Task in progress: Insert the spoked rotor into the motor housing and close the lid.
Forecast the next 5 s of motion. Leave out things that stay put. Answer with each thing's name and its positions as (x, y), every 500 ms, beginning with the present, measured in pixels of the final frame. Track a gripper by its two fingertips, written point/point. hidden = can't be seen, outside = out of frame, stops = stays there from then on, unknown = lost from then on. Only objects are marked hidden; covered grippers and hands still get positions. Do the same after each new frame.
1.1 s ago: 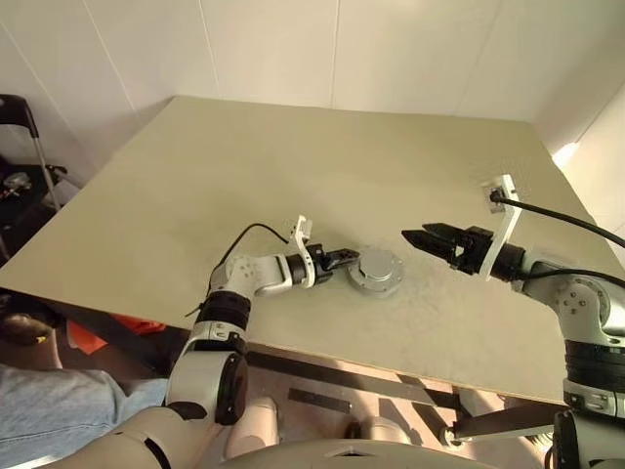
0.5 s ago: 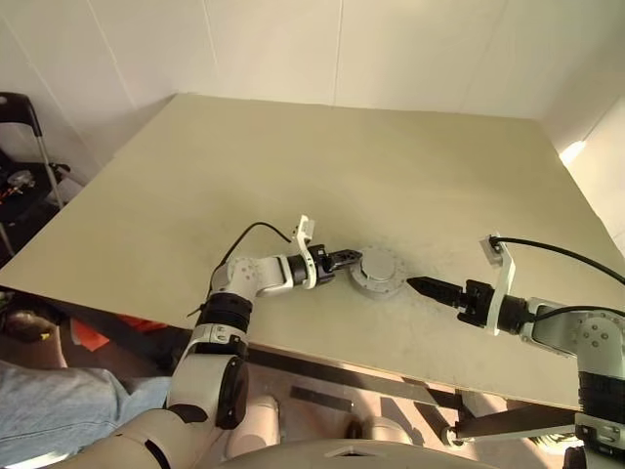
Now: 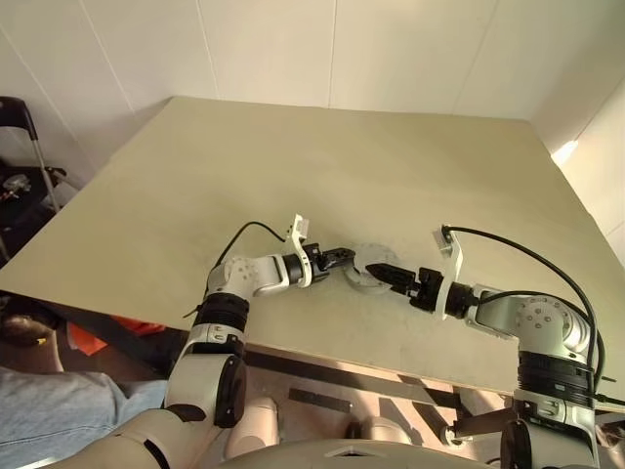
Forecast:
round silver motor housing: (372, 268) (363, 258) (355, 244) (334, 200) (312, 178) (305, 175) (307, 181) (300, 193) (259, 208) (242, 210) (245, 211)
left gripper: (355, 253)/(352, 260) (344, 241)/(340, 249) (334, 226)/(328, 234) (300, 203)/(299, 214) (292, 185)/(298, 208) (303, 173)/(309, 200) (296, 173)/(297, 198) (291, 184)/(289, 207) (253, 195)/(250, 217) (238, 190)/(240, 213) (264, 199)/(278, 218)
right gripper: (365, 267)/(383, 282) (355, 248)/(371, 269) (352, 232)/(364, 251) (331, 186)/(340, 206) (310, 162)/(321, 185) (302, 158)/(314, 182) (303, 162)/(316, 186) (311, 157)/(327, 188) (340, 164)/(353, 186) (341, 177)/(355, 195) (365, 204)/(384, 201)

